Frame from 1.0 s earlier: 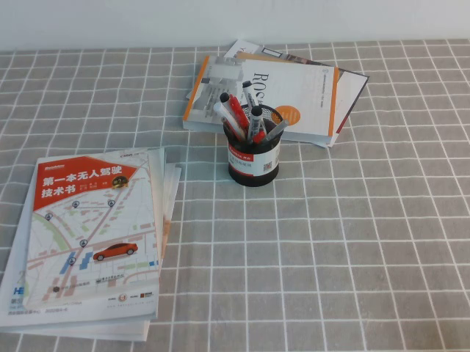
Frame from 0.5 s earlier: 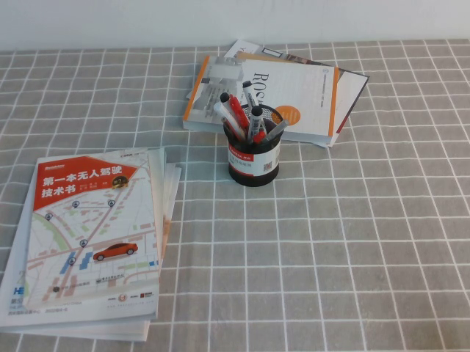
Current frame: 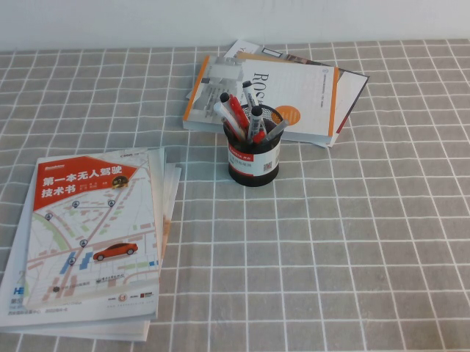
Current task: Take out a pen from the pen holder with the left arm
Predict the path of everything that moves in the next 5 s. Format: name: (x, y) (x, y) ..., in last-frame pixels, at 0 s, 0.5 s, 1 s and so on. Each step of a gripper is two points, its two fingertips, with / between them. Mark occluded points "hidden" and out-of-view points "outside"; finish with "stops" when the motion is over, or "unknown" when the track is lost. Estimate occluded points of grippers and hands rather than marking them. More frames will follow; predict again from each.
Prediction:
red and black pencil: (239, 130) (239, 130) (239, 130) (239, 130) (239, 130) (239, 130) (239, 130) (239, 130) (239, 130) (240, 128) (249, 93)
grey marker with black end: (254, 133) (254, 133) (254, 133) (254, 133) (254, 133) (254, 133) (254, 133) (254, 133) (254, 133) (259, 133) (267, 133)
black robot gripper: outside outside outside outside outside (121, 210)/(115, 173) (232, 162)/(223, 139) (235, 133)/(227, 111) (264, 143)/(251, 119) (257, 132)/(238, 108) (255, 98)/(245, 61)

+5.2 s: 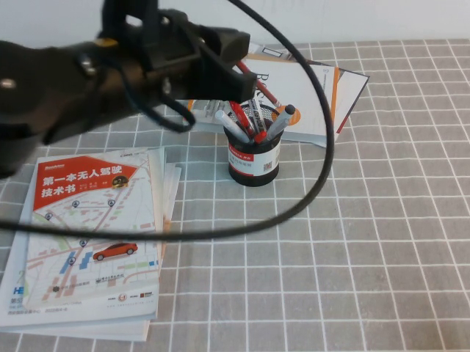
red and black pencil: (252, 78) (136, 205) (154, 222) (173, 239) (188, 253) (180, 241) (182, 245) stops
black robot gripper: (254, 85)/(248, 43) (177, 177)/(150, 139) (199, 180)/(172, 161) (221, 182)/(194, 183) (238, 185)/(210, 202) (223, 172)/(196, 192) (220, 178)/(197, 199) (181, 168)/(154, 166) (125, 178)/(97, 156) (42, 295)/(28, 286) (26, 320)/(15, 313)

